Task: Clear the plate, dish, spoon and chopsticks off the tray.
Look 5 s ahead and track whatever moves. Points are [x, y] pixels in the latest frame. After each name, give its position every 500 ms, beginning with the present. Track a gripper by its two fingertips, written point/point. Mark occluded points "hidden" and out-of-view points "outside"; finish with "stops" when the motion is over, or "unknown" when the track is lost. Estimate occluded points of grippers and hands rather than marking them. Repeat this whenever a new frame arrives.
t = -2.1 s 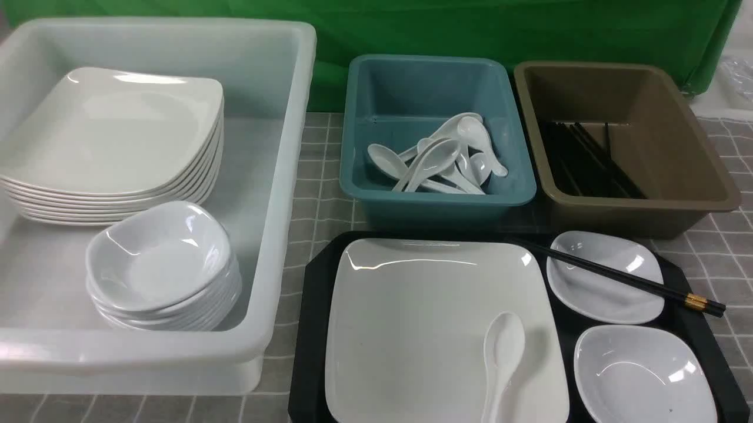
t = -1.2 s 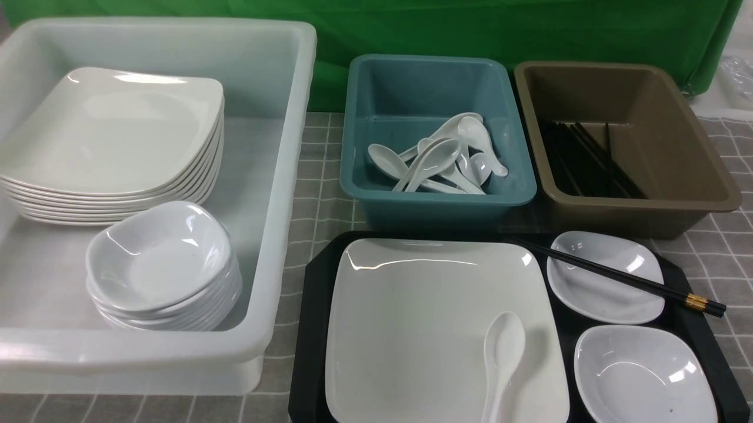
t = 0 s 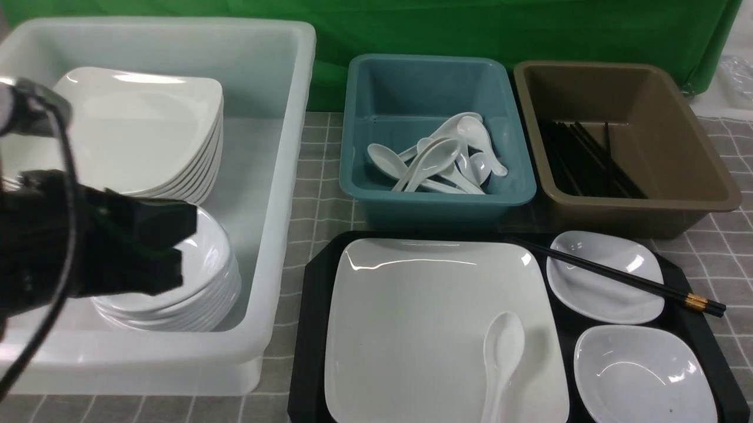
black chopsticks with gold bands: [616, 275] [616, 275] [616, 275] [616, 275] [616, 275] [619, 276] [631, 282] [643, 241] [622, 94] [615, 160] [615, 160]
robot's left gripper: [183, 212]/[184, 212] [209, 227]/[210, 228] [216, 229]/[217, 230] [219, 233]/[220, 234] [182, 232]/[183, 234] [182, 233]/[183, 235] [183, 234]/[184, 235] [185, 236]/[186, 237] [185, 169]/[187, 170] [185, 161]/[186, 162] [179, 177]/[180, 179]
robot's right gripper: outside outside outside [712, 278]/[726, 271] [610, 272]/[640, 245] [604, 296]/[625, 273] [616, 293]/[621, 286] [617, 278]/[621, 270] [604, 75]/[614, 75] [587, 104]/[619, 104] [645, 315]/[669, 301]

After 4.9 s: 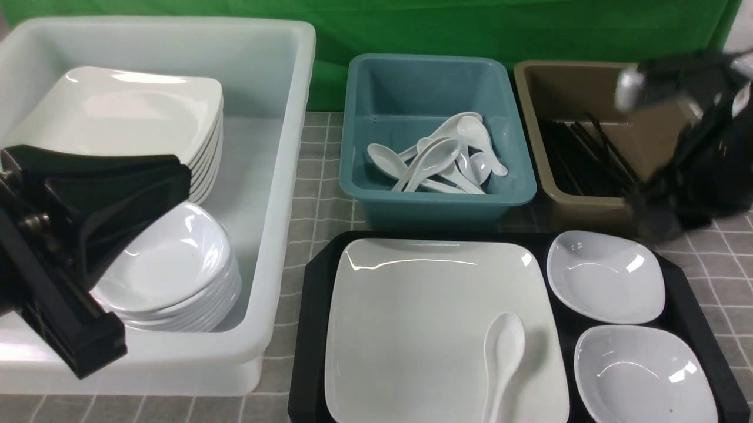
small white dish: [644, 378] [644, 378] [649, 378] [567, 251] [220, 202] [149, 233] [154, 250] stops
small white dish: [605, 277] [605, 277] [605, 277] [605, 277] [605, 277] [605, 277] [605, 277] [605, 277] [605, 276] [575, 251] [425, 152]
robot's left gripper: [179, 176]/[181, 177] [179, 181]/[181, 183] [188, 196]/[189, 197] [171, 189]/[172, 190] outside outside outside outside outside outside outside
robot's right gripper: [645, 234]/[664, 228] outside/[627, 400] outside/[613, 412] [596, 318]/[602, 312] [174, 196]/[177, 187] [143, 288]/[145, 268] [235, 229]/[252, 172] [627, 278]/[649, 248] [592, 333]/[614, 298] [586, 311]/[593, 300] [477, 201]/[482, 196]

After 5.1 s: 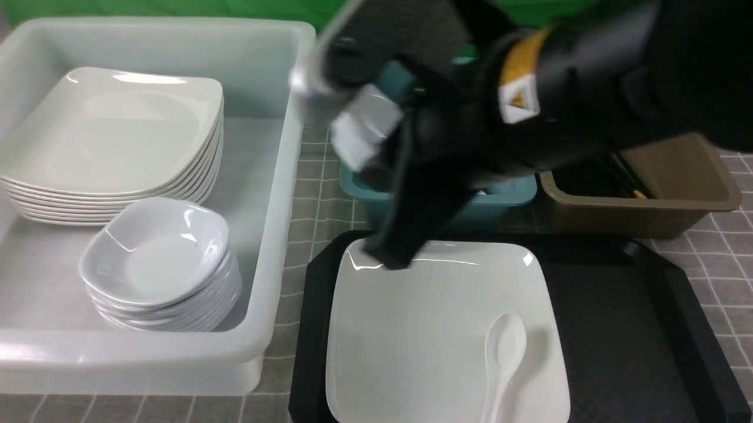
small white dish: [395, 133] [155, 239] [155, 246] stops
white soup spoon: [501, 368] [501, 368] [501, 368] [501, 368] [501, 368] [504, 368] [508, 368] [470, 220] [432, 73] hidden [401, 139]
robot's left gripper: outside outside outside [81, 279]/[82, 280] [365, 329]/[365, 329] [471, 388]/[499, 410] [478, 393]/[506, 415] [493, 258]/[502, 264] [419, 91]/[443, 103] [407, 166]/[412, 172] [349, 413]/outside
robot's right gripper: [371, 180]/[375, 173] [122, 267]/[123, 260] [190, 307]/[201, 245] [549, 200]/[556, 194] outside outside outside outside outside outside outside

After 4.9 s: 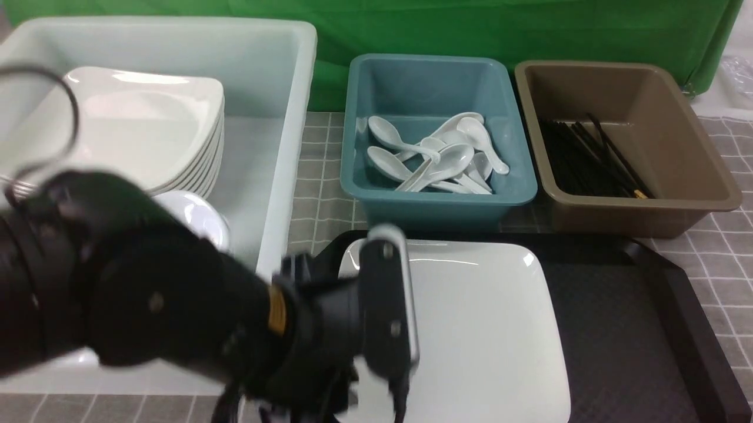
large white square plate: [445, 336] [445, 336] [445, 336] [445, 336] [451, 333] [469, 329] [447, 270] [288, 120] [122, 100] [114, 122] [113, 127]
robot's left gripper: [351, 375]/[351, 386] [360, 404]/outside [368, 395]/outside [369, 400]/outside [380, 407]/outside [395, 409]/[394, 414] [380, 372]/[380, 377] [223, 147]/[225, 151] [116, 130]/[118, 133] [143, 153]/[145, 155] [152, 157]/[154, 160]
robot's right gripper: outside outside outside outside outside outside outside outside [733, 165]/[736, 163] [730, 188]/[732, 186] [725, 226]/[727, 223]

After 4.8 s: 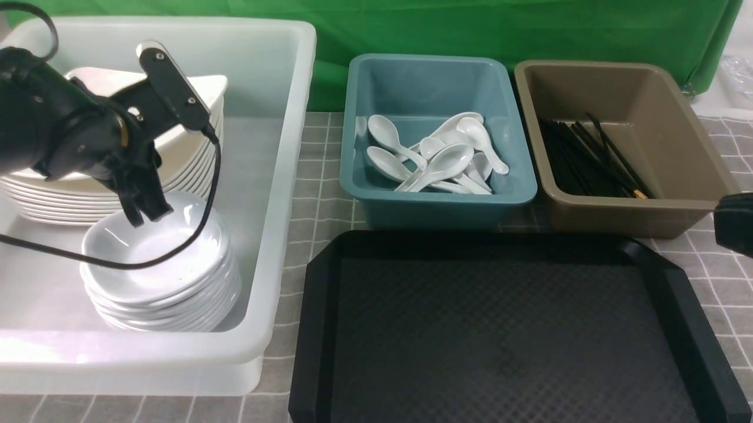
robot's left gripper: [146, 160]/[148, 162] [144, 150]/[157, 167] [139, 106]/[179, 134] [183, 96]/[185, 96] [113, 92]/[115, 94] [32, 214]/[34, 216] [87, 276]/[89, 277] [87, 278]/[89, 279] [87, 278]/[88, 279] [87, 278]/[88, 279] [58, 261]/[60, 262]
robot's right gripper: [727, 217]/[729, 214] [719, 242]/[721, 239] [705, 281]/[707, 278] [713, 265]/[715, 261] [738, 241]/[742, 238] [736, 246]/[744, 240] outside outside outside stops

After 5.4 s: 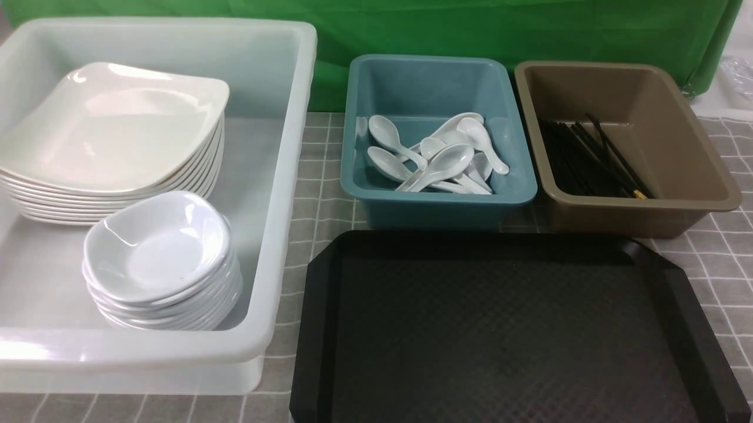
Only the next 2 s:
robot's left gripper: outside [13, 374]/[14, 374] stops

